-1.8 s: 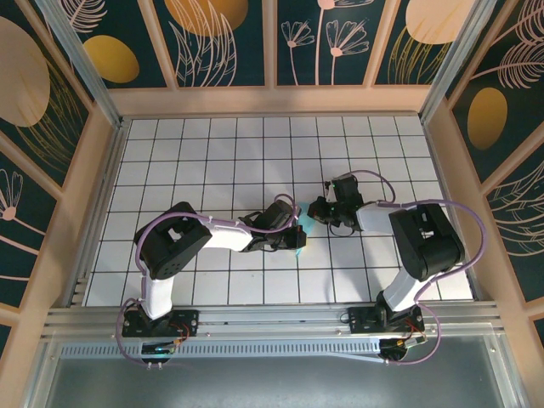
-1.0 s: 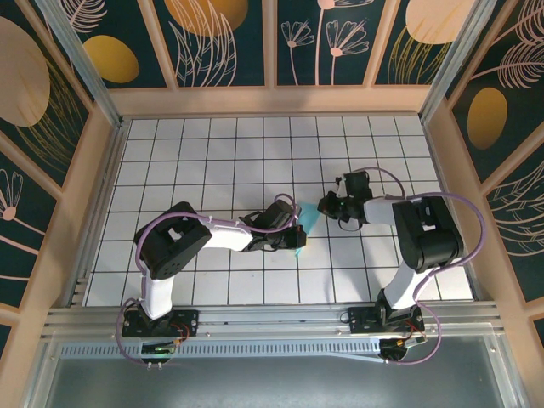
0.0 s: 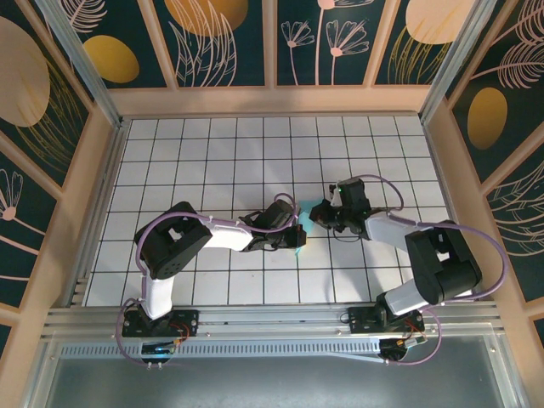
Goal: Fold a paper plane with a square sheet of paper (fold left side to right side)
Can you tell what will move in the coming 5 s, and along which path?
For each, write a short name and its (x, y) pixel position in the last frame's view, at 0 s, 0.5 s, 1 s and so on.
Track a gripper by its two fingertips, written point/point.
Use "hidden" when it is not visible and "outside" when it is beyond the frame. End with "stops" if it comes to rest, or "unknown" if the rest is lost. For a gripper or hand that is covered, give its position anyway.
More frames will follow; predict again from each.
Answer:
robot's left gripper: (303, 240)/(303, 240) (303, 240)/(303, 240) (299, 234)/(301, 234) (304, 242)/(304, 242) (303, 246)/(303, 246) (301, 249)/(301, 249) (301, 250)/(301, 250) (300, 253)/(300, 253) (294, 260)/(294, 260) (298, 243)/(298, 243) (301, 244)/(301, 244)
robot's right gripper: (310, 216)/(310, 217) (305, 225)/(305, 225) stops

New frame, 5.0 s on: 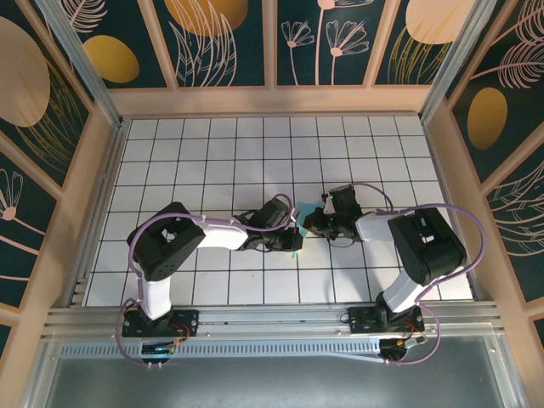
robot's left gripper: (301, 245)/(301, 245) (300, 246)/(300, 246) (300, 246)/(300, 246) (309, 232)/(309, 232) (305, 240)/(305, 240) (298, 250)/(298, 250) (289, 262)/(289, 262) (272, 228)/(275, 229) (231, 205)/(251, 205) (212, 212)/(234, 210) (210, 213)/(233, 211)
robot's right gripper: (304, 226)/(304, 226) (303, 218)/(304, 218) (309, 218)/(309, 218) (309, 218)/(309, 218) (309, 218)/(309, 218) (308, 220)/(308, 220) (309, 220)/(309, 220) (313, 188)/(323, 192) (304, 206)/(321, 212) (304, 217)/(315, 221) (312, 216)/(313, 216)

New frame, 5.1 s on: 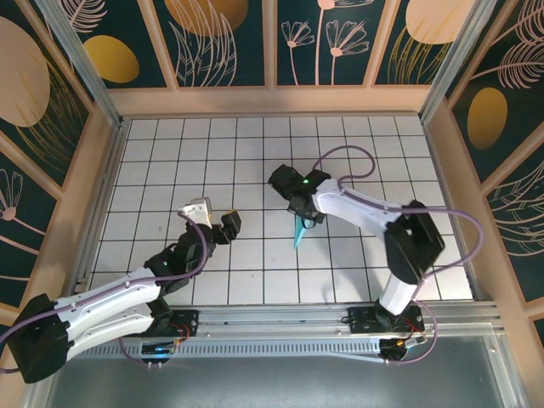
blue paper plane: (302, 213) (298, 201) (269, 221) (272, 224) (277, 222) (277, 222) (277, 222) (277, 222) (275, 221) (287, 201) (303, 193)
robot's right gripper: (311, 210)/(312, 210) (308, 200)/(308, 200) (280, 215)/(280, 215) (281, 218)/(283, 218) (286, 214)/(296, 216) (282, 221)/(292, 222) (279, 230)/(289, 231) (278, 234)/(284, 235) (273, 234)/(276, 234) (285, 215)/(285, 215) (307, 203)/(307, 203)

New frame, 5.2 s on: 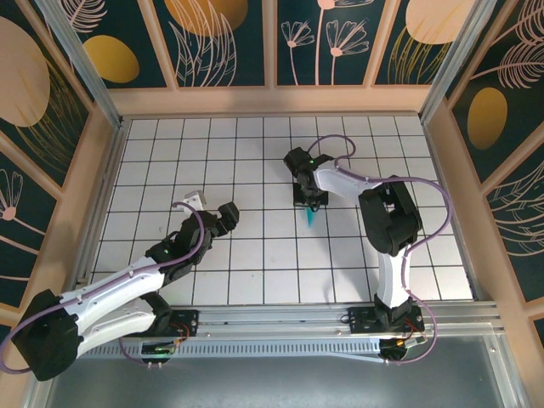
robot's left gripper: (205, 214)/(230, 205) (206, 215)/(231, 206) (207, 215)/(232, 207) (207, 214)/(232, 205) (207, 213)/(233, 205) (208, 212)/(233, 203) (196, 199)/(224, 188) (153, 187)/(182, 172) (137, 201)/(169, 188) (136, 205)/(168, 192) (137, 204)/(169, 192)
robot's right gripper: (310, 204)/(310, 204) (309, 206)/(309, 206) (306, 208)/(310, 208) (305, 207)/(314, 208) (304, 209)/(314, 209) (304, 208)/(315, 208) (307, 186)/(328, 188) (355, 173)/(386, 182) (385, 192)/(415, 206) (379, 192)/(408, 202) (369, 185)/(399, 191)

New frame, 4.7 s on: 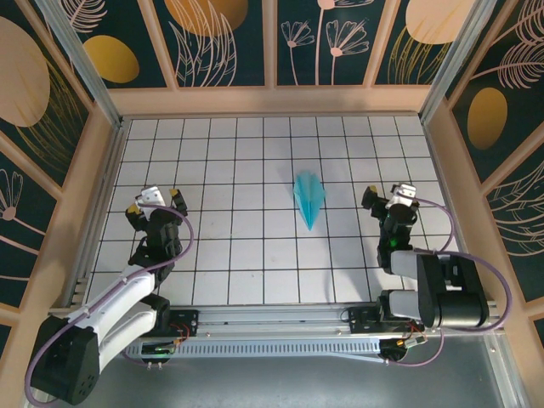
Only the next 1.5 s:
robot's left gripper: (136, 204)/(168, 192) (138, 203)/(170, 192) (138, 204)/(170, 196) (145, 196)/(177, 193)

